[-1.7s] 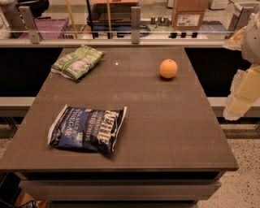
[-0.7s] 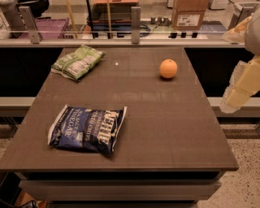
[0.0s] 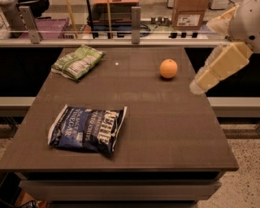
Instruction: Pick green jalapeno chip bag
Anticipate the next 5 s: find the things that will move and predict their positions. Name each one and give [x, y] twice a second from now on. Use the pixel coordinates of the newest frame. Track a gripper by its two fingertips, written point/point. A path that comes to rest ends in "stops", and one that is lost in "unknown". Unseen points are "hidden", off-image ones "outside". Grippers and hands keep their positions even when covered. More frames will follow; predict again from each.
robot gripper: [195, 90]/[208, 25] [160, 83]/[183, 21] [143, 79]/[168, 18] [134, 76]/[154, 16] [121, 73]/[137, 18] [107, 75]/[123, 27] [96, 77]/[113, 35] [87, 78]/[105, 40] [80, 79]/[99, 42] [75, 80]/[93, 43] [72, 81]/[89, 44]

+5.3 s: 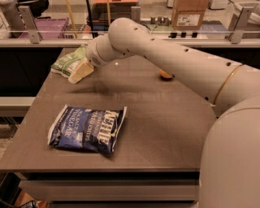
green jalapeno chip bag: [78, 63] [78, 63] [77, 62] [74, 63] [69, 65] [65, 65] [63, 64] [63, 64] [64, 62] [68, 59] [73, 55]
robot gripper: [72, 81]/[89, 45] [76, 81]/[92, 46] [78, 81]/[93, 48] [77, 80]/[90, 50] [76, 80]/[85, 54] [76, 75]/[81, 59] [80, 66]/[79, 64] [80, 65]/[79, 62] [79, 60]/[78, 58] [81, 54]/[81, 51] [84, 48]/[84, 45]

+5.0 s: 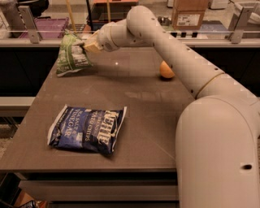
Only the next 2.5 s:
green jalapeno chip bag: [73, 55] [76, 50] [79, 46] [81, 38] [84, 29] [86, 22]
robot gripper: [84, 48]/[84, 45] [85, 41]/[84, 38] [86, 35]/[86, 32] [89, 27]/[88, 24] [92, 17]/[92, 14] [94, 10]/[94, 7]

